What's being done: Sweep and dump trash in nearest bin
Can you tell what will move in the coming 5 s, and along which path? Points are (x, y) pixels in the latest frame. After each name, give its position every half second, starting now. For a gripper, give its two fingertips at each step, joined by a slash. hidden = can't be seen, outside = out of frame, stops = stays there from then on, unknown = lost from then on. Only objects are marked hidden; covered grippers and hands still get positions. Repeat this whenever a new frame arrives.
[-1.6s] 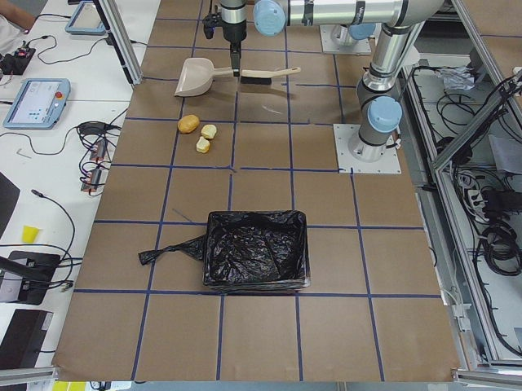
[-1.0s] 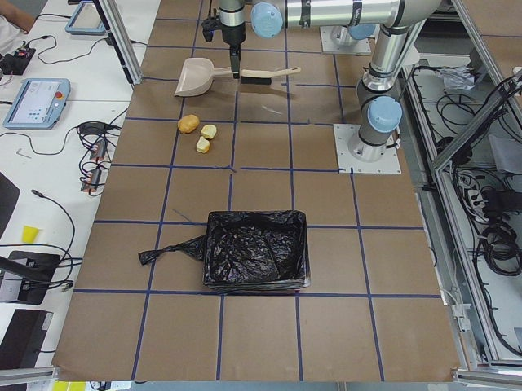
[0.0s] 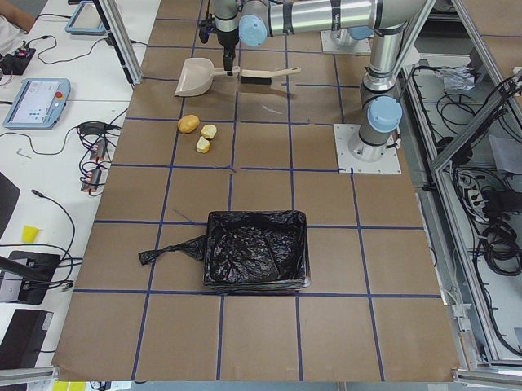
beige dustpan: (200, 77) (200, 77) (200, 77) (200, 77) (200, 77) (200, 77) (200, 77) (200, 77) (200, 77) (199, 74) (194, 67)
robot's left gripper: (230, 75)/(233, 59) (228, 71)/(232, 56) (228, 68)/(232, 53) (230, 66)/(234, 51) (233, 67)/(236, 52) (229, 70)/(233, 56) (229, 75)/(233, 61) (232, 79)/(235, 67) (232, 77)/(234, 69) (231, 75)/(233, 70) (228, 70)/(229, 66)
robot's right gripper: outside outside outside outside outside outside outside (271, 7)/outside (276, 26)/(274, 17) (281, 42)/(279, 33) (284, 60)/(281, 50)

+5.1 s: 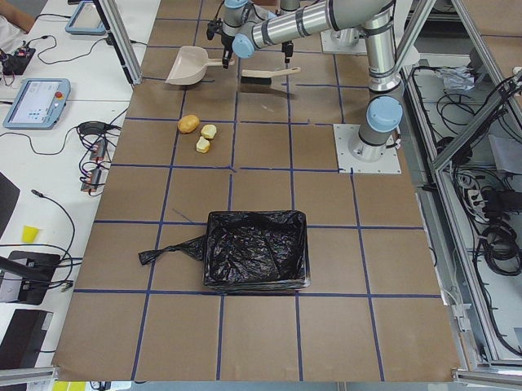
beige dustpan: (193, 65) (184, 66) (179, 72) (183, 91) (189, 115) (195, 140) (197, 157) (201, 163) (203, 157) (204, 162) (203, 163)
hand brush with black bristles: (265, 77) (265, 77) (265, 77) (265, 75) (263, 71) (261, 66) (255, 58) (248, 55) (236, 67) (233, 80) (228, 91)
robot's left gripper: (227, 69)/(228, 64) (217, 68)/(220, 63) (213, 79)/(216, 74) (212, 98)/(217, 94) (210, 125)/(217, 121) (218, 158)/(226, 154) (212, 186)/(221, 184) (203, 191)/(212, 190) (201, 183)/(210, 183) (203, 190)/(212, 189) (204, 194)/(213, 193)
robot's right gripper: (285, 62)/(282, 52) (286, 72)/(283, 63) (288, 77)/(285, 68) (289, 78)/(286, 71) (287, 76)/(286, 73) (284, 67)/(283, 63) (278, 58)/(279, 55) (270, 60)/(272, 56) (253, 71)/(257, 68) (252, 85)/(255, 82) (245, 102)/(249, 98)

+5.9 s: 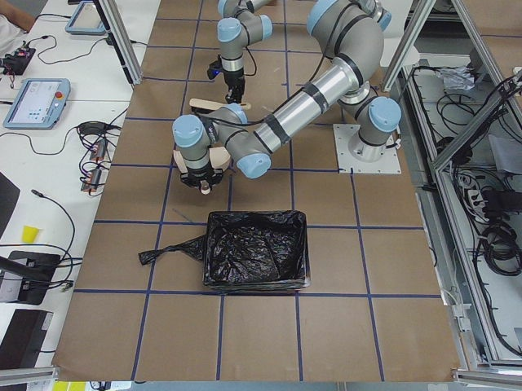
hand brush with black bristles: (214, 107) (203, 99) (205, 109) (207, 121) (212, 131) (218, 136) (220, 133) (214, 123) (195, 112) (190, 114) (191, 119)
robot's right gripper: (235, 110)/(237, 107) (224, 103)/(227, 100) (222, 106)/(224, 103) (224, 118)/(227, 114) (233, 129)/(234, 125) (238, 134)/(238, 131) (244, 136)/(243, 132) (238, 122)/(238, 119) (213, 99)/(213, 96) (210, 104)/(209, 101) (215, 112)/(213, 109)

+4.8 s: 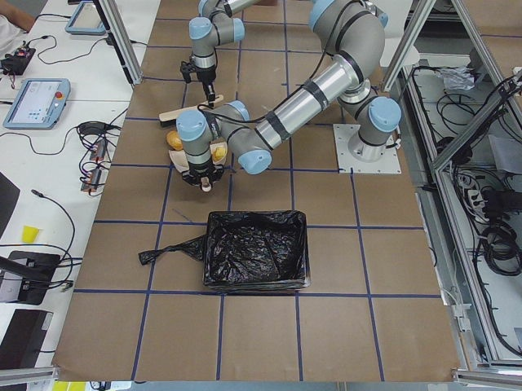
beige dustpan: (200, 160) (200, 159) (200, 158) (200, 157) (201, 158) (210, 168) (219, 179) (229, 191) (246, 214) (262, 237) (271, 249)
hand brush with black bristles: (186, 115) (198, 124) (210, 132) (211, 119) (214, 105) (229, 92) (243, 78) (256, 67) (261, 72) (267, 77) (268, 80)
orange-brown potato: (177, 140) hidden hidden hidden hidden hidden hidden (240, 204) (257, 226) (274, 248) (282, 258)
pale yellow food chunk: (211, 154) (212, 152) (212, 151) (213, 150) (215, 151) (220, 161) (226, 171) (233, 183) (249, 206) (266, 230) (273, 240)
golden bread piece: (219, 153) (219, 152) (219, 151) (220, 151) (222, 151) (231, 159) (240, 167) (250, 177) (266, 198) (281, 219) (289, 229)
robot's left gripper: (203, 187)/(211, 186) (203, 187)/(212, 185) (204, 186)/(212, 184) (204, 185)/(213, 184) (207, 184)/(215, 182) (218, 188)/(226, 184) (237, 199)/(245, 194) (281, 240)/(288, 232) (311, 265)/(317, 256) (318, 274)/(324, 265) (320, 285)/(326, 276)
robot's right gripper: (211, 107)/(209, 104) (225, 120)/(223, 117) (235, 126)/(232, 123) (235, 118)/(232, 114) (236, 95)/(234, 91) (261, 78)/(259, 74) (274, 75)/(275, 71) (281, 69)/(282, 66) (290, 76)/(290, 73) stops

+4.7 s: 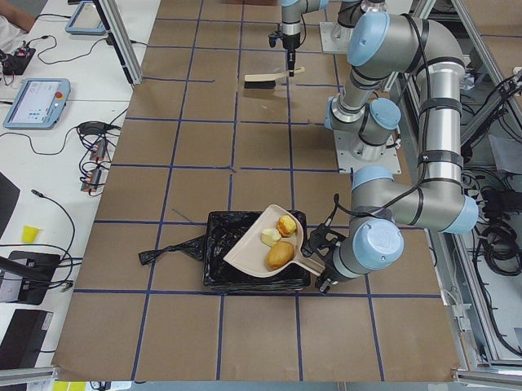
beige dustpan: (268, 244) (272, 251) (277, 257) (281, 261) (283, 267) (283, 272) (280, 271) (264, 252) (230, 207) (206, 167) (189, 132)
orange-brown potato: (280, 255) (283, 259) (286, 263) (272, 254) (249, 249) (241, 261) hidden hidden (263, 275) stops
pale yellow food chunk: (271, 237) (275, 242) (279, 247) (273, 243) (263, 235) stops
golden bread piece: (286, 226) (291, 231) (296, 237) (299, 241) (301, 246) (302, 250) hidden hidden (287, 253) stops
robot's left gripper: (319, 278)/(326, 269) (321, 287)/(327, 278) (324, 288)/(331, 279) (333, 286)/(339, 277) (329, 284)/(335, 275) (331, 287)/(338, 277) (324, 281)/(331, 271) (312, 264)/(320, 255) (264, 216)/(273, 210) (230, 177)/(240, 173) (211, 135)/(219, 132)
robot's right gripper: (290, 77)/(290, 75) (291, 79)/(292, 76) (291, 80)/(292, 71) (289, 79)/(290, 69) (282, 67)/(282, 55) (279, 39)/(277, 28) (276, 8)/outside outside outside stops

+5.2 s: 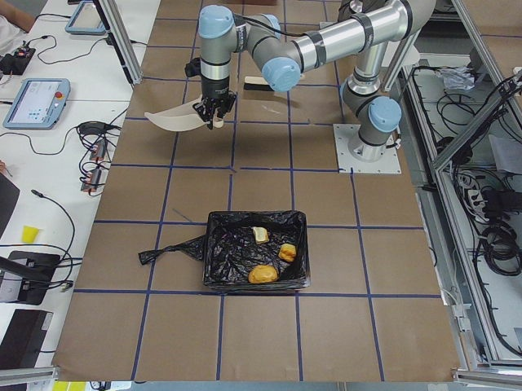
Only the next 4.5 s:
beige dustpan: (183, 117) (185, 107) (186, 97) (189, 88) (192, 79) (195, 72) (197, 73) (199, 75) stops
robot's left gripper: (212, 126)/(220, 123) (216, 106)/(222, 102) (219, 96)/(223, 91) (223, 82)/(226, 77) (226, 76)/(228, 70) (227, 74)/(229, 69) (230, 75)/(232, 70) (231, 76)/(233, 71) (232, 75)/(234, 70) (231, 74)/(235, 61)

